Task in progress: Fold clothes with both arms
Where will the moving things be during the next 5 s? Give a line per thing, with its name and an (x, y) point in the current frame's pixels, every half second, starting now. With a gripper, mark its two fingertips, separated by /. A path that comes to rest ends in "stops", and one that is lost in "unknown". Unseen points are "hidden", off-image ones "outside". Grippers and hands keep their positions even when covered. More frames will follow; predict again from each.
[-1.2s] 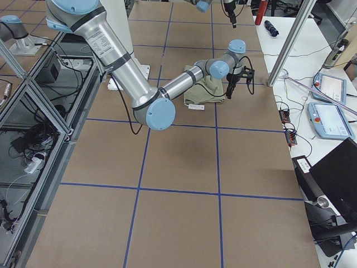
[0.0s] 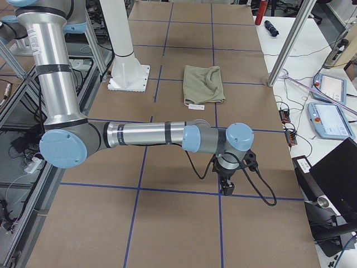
robot's right gripper: (214, 172)/(221, 192) (200, 187)/(206, 208) (197, 190)/(201, 212) (194, 193)/(197, 215) (202, 180)/(203, 202) (204, 172)/(204, 192) stops

